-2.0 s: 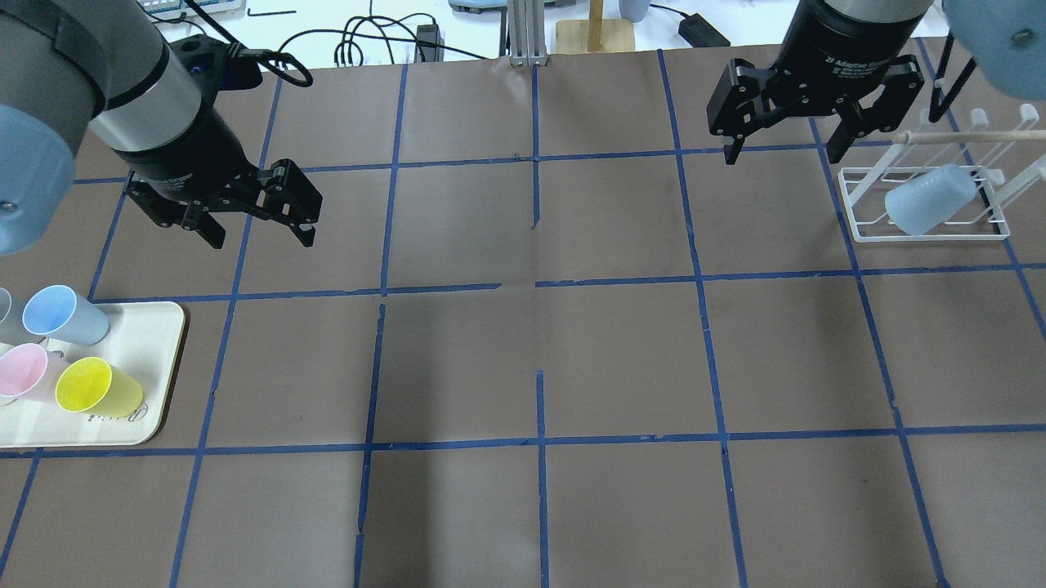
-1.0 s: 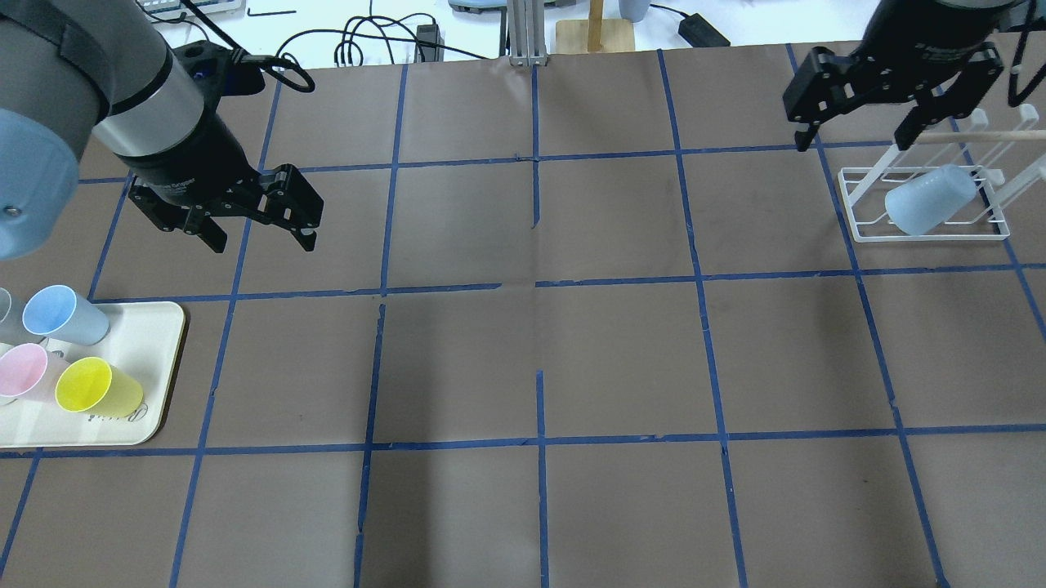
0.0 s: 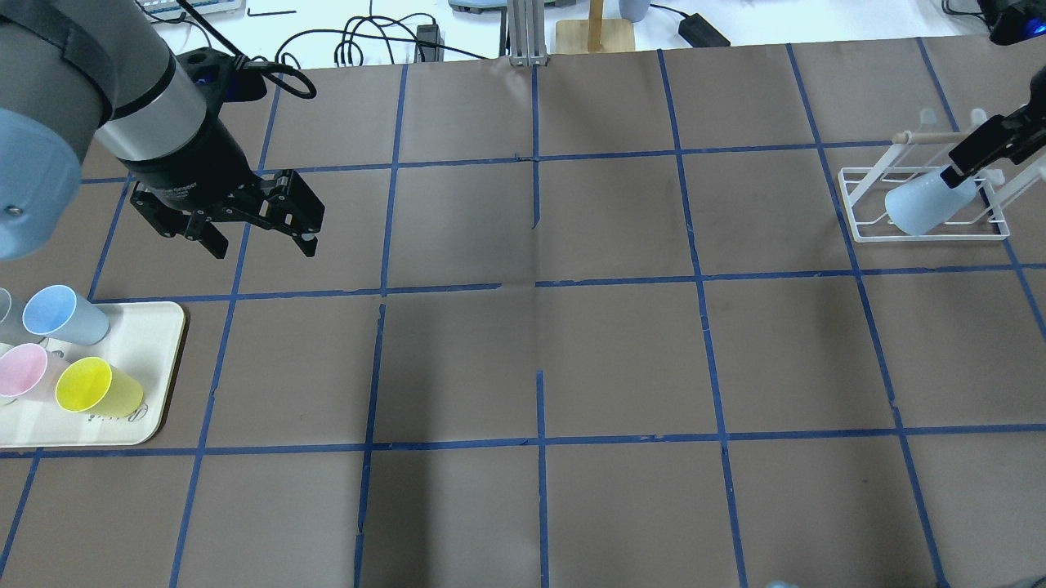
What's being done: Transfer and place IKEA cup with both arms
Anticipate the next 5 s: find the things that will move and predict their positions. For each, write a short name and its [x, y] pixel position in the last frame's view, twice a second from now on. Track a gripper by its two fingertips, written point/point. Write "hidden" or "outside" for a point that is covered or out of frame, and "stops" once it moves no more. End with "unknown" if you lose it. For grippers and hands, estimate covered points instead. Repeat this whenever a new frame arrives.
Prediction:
light blue plastic cup: [930, 199] [930, 199] [930, 199] [930, 199] [930, 199] [930, 199] [926, 199] [930, 196] [947, 185] [970, 161] [935, 126]
robot's left gripper: [228, 251]/[309, 249] [229, 250]/[310, 248] [227, 247]/[308, 245] [238, 242]/[319, 239] [246, 243]/[326, 239] [261, 242]/[338, 235] [278, 237]/[352, 227] [368, 222]/[429, 186] [413, 189]/[447, 119] [448, 168]/[451, 79] [488, 151]/[485, 58]
robot's right gripper: [951, 179]/[1011, 157] [947, 194]/[989, 160] [943, 195]/[981, 159] [935, 197]/[972, 162] [929, 203]/[965, 168] [926, 205]/[960, 173] [926, 204]/[953, 179] [930, 200]/[956, 175] [947, 189]/[975, 163] [999, 165]/[1031, 135] [947, 130]/[976, 104]

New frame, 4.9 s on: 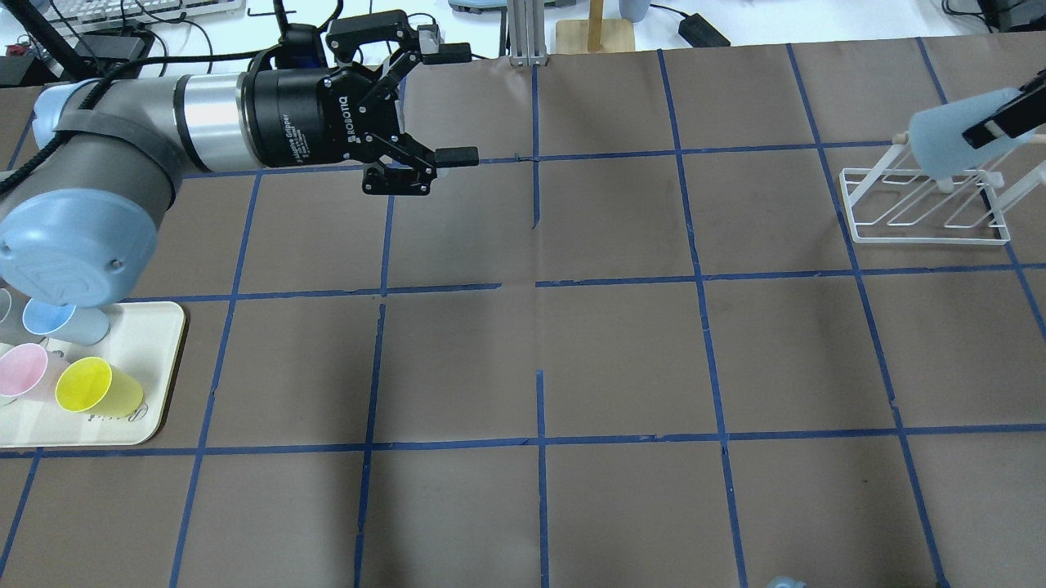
light blue plastic cup: [963, 134] [825, 93] [720, 95] [638, 125] [585, 144] [585, 144] [584, 143] [585, 142] [582, 147] [579, 153] [574, 141]
robot's left gripper: [479, 151]/[473, 58] [508, 154]/[506, 65] [527, 133]/[515, 35] [529, 125]/[516, 28] [552, 144]/[544, 49] [560, 146]/[552, 43] [581, 154]/[578, 58] [597, 137]/[597, 81] [599, 130]/[599, 87] [600, 123]/[600, 89] [595, 110]/[596, 86]
robot's right gripper: [974, 139]/[1006, 111] [836, 89]/[855, 74] [694, 102]/[708, 88] [613, 146]/[627, 122] [599, 148]/[614, 121] [599, 148]/[614, 122] [599, 147]/[615, 121] [600, 147]/[616, 119] [607, 156]/[627, 125] [622, 158]/[642, 122] [686, 117]/[710, 88]

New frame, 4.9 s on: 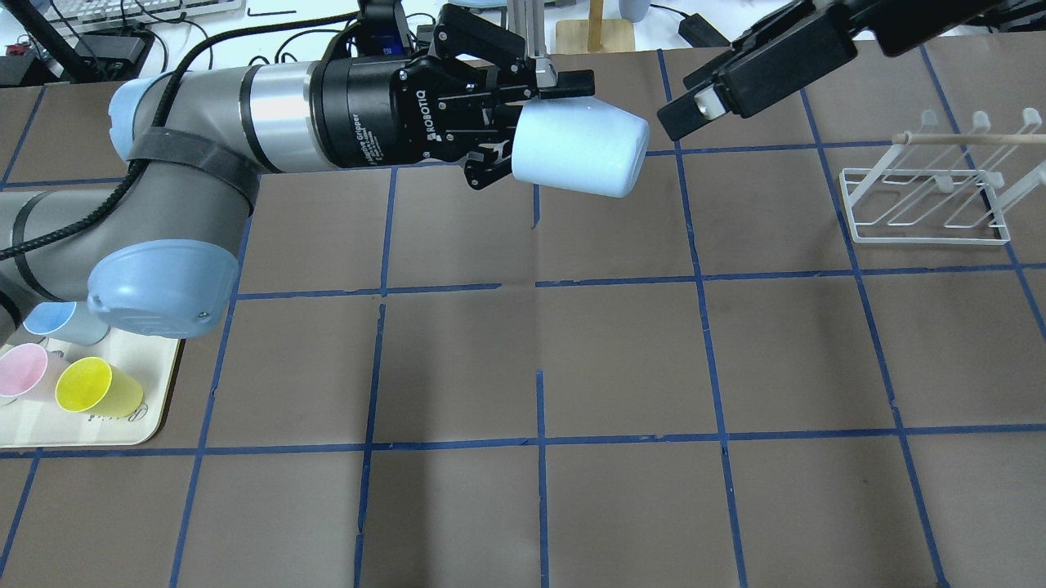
light blue plastic cup: [579, 147] [558, 119] [494, 126] [419, 164] [323, 218] [197, 262] [116, 285] [108, 289] [107, 302] [106, 314] [118, 324]
robot's left gripper: [597, 113]/[597, 86] [565, 80]/[565, 76] [498, 90]/[498, 87] [442, 120]/[443, 117] [350, 203]/[352, 202] [207, 259]/[210, 259] [137, 282]/[140, 282] [132, 286]/[134, 286] [119, 302]/[121, 302] [123, 313]/[125, 313] [122, 318]/[136, 321]
robot's right gripper: [664, 127]/[689, 95] [781, 139]/[823, 116] [832, 151]/[912, 145] [730, 139]/[814, 139] [717, 151]/[803, 150] [709, 154]/[795, 152] [706, 138]/[792, 136] [713, 125]/[803, 124] stops

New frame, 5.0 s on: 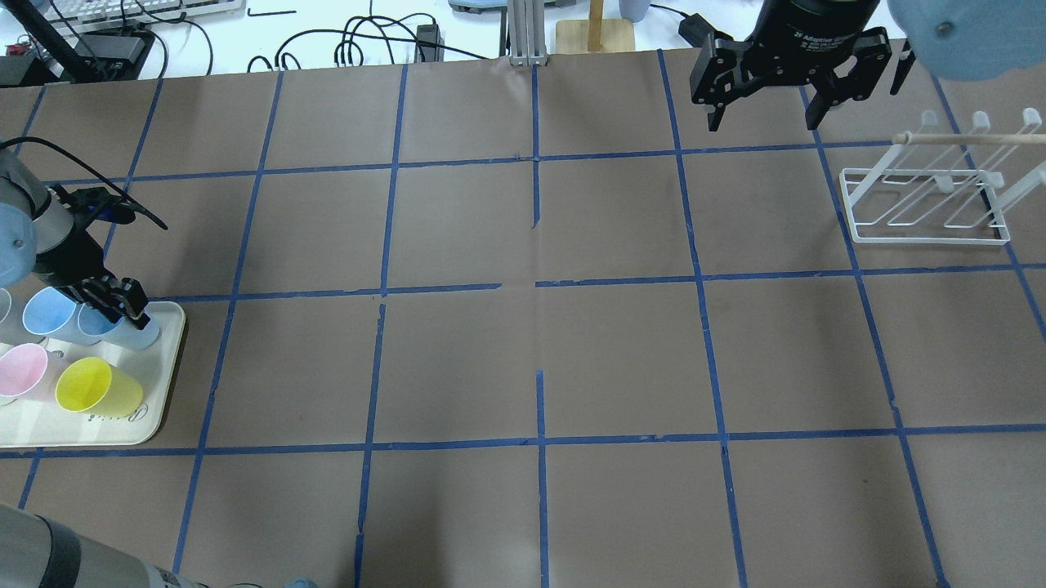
robot's left gripper: [120, 317]/[138, 321] [82, 290]/[133, 301] [82, 220]/[147, 230] [179, 199]/[256, 208] [218, 224]/[299, 235] [223, 236]/[303, 247] stops

